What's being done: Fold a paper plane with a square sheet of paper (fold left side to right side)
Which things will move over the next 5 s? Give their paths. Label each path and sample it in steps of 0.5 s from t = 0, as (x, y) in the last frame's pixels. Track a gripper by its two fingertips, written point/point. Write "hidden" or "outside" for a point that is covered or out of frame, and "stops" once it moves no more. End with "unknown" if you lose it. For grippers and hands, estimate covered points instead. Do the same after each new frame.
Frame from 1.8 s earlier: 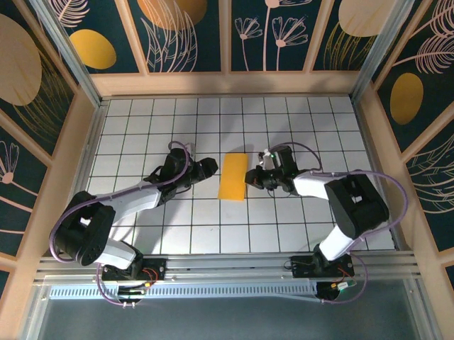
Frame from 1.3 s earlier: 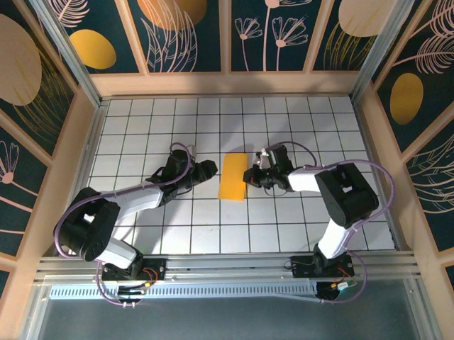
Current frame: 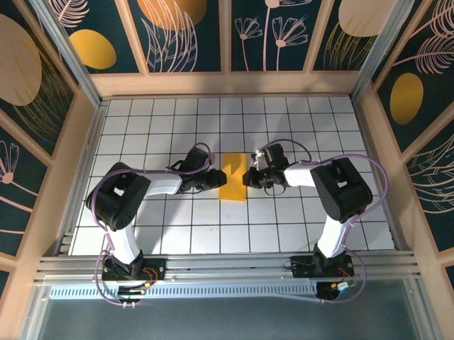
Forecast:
robot's left gripper: (220, 183)/(225, 181) (222, 183)/(226, 182) (222, 184)/(222, 184) (223, 182)/(223, 182) (223, 182)/(223, 182) (224, 183)/(224, 183) (220, 184)/(224, 181) (216, 170)/(217, 170) (232, 177)/(232, 177) stops
robot's right gripper: (243, 183)/(243, 183) (243, 183)/(243, 183) (242, 180)/(246, 181) (238, 182)/(251, 177) (229, 207)/(242, 193) (227, 199)/(236, 189) (231, 196)/(231, 196) (238, 197)/(238, 197) (237, 198)/(237, 198) (237, 200)/(237, 200) (241, 195)/(241, 195)

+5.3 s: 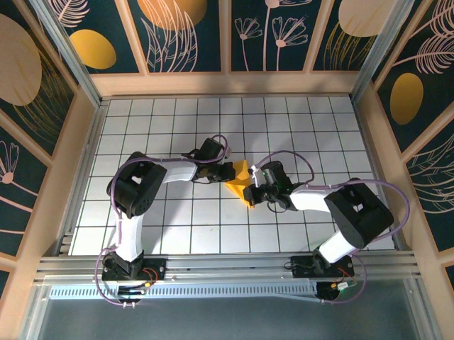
robot's left gripper: (233, 177)/(233, 177) (234, 176)/(234, 176) (234, 177)/(234, 177) (234, 176)/(234, 176) (234, 176)/(234, 176) (234, 176)/(234, 176) (233, 175)/(233, 175) (226, 166)/(226, 166) (234, 186)/(234, 186) (238, 182)/(238, 182) (237, 186)/(237, 186)

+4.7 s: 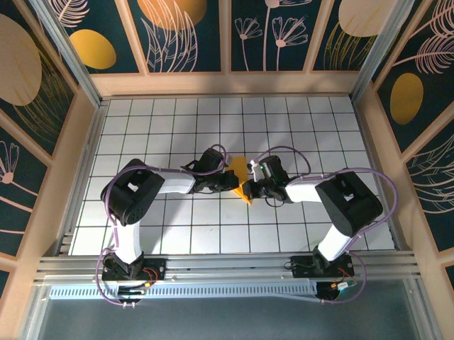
robot's left gripper: (238, 185)/(238, 185) (237, 186)/(237, 186) (236, 186)/(236, 186) (236, 186)/(236, 186) (236, 186)/(236, 186) (236, 186)/(236, 186) (236, 186)/(236, 186) (235, 183)/(235, 183) (241, 191)/(241, 191) stops
robot's right gripper: (243, 189)/(243, 189) (243, 189)/(243, 189) (242, 189)/(244, 189) (247, 182)/(255, 181) (245, 198)/(245, 198) stops

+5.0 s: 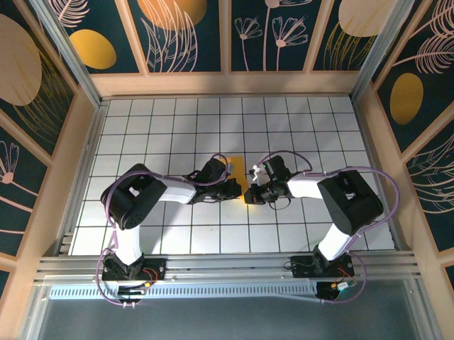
robot's left gripper: (241, 193)/(241, 193) (241, 193)/(241, 193) (237, 190)/(237, 190) (226, 183)/(226, 183) (211, 178)/(211, 178) (238, 186)/(238, 186) (236, 189)/(236, 189) (236, 189)/(236, 189) (236, 189)/(236, 189) (236, 189)/(236, 189) (239, 186)/(239, 186)
robot's right gripper: (244, 202)/(244, 202) (244, 202)/(244, 202) (243, 202)/(244, 202) (243, 202)/(244, 202) (243, 202)/(243, 202) (243, 202)/(243, 202) (244, 201)/(244, 201) (240, 201)/(240, 201) (239, 198)/(239, 198) (245, 204)/(245, 204) (255, 185)/(263, 186)

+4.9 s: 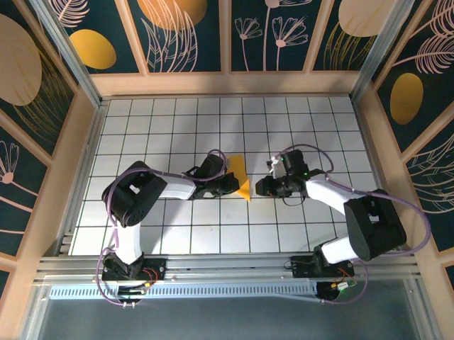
robot's left gripper: (238, 187)/(238, 187) (226, 173)/(231, 170) (213, 175)/(220, 170) (221, 170)/(226, 167) (224, 168)/(227, 166) (228, 167)/(230, 165) (229, 168)/(232, 166) (229, 167)/(232, 165) (223, 165)/(227, 162) (201, 164)/(206, 160) (205, 173)/(210, 170)
robot's right gripper: (255, 192)/(260, 193) (247, 179)/(255, 179) (245, 176)/(245, 176) (246, 176)/(246, 176) (250, 173)/(259, 172) (237, 184)/(249, 182) (234, 187)/(245, 184) (238, 186)/(244, 184) (241, 185)/(241, 185) (242, 187)/(242, 187) (243, 189)/(243, 189)

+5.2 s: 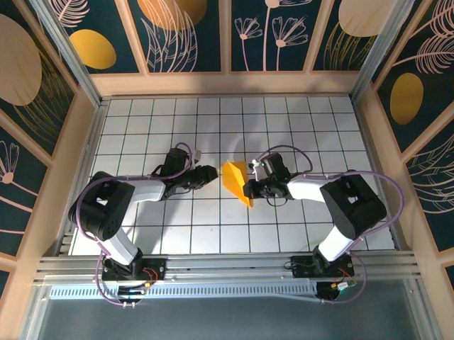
robot's left gripper: (213, 178)/(218, 175) (225, 177)/(231, 173) (229, 176)/(236, 173) stops
robot's right gripper: (243, 192)/(244, 192) (243, 193)/(243, 194) (243, 194)/(243, 194) (243, 194)/(243, 195) (242, 194)/(243, 195) (243, 183)/(249, 183) (242, 182)/(247, 183) (243, 183)/(244, 183) (247, 185)/(247, 185) stops

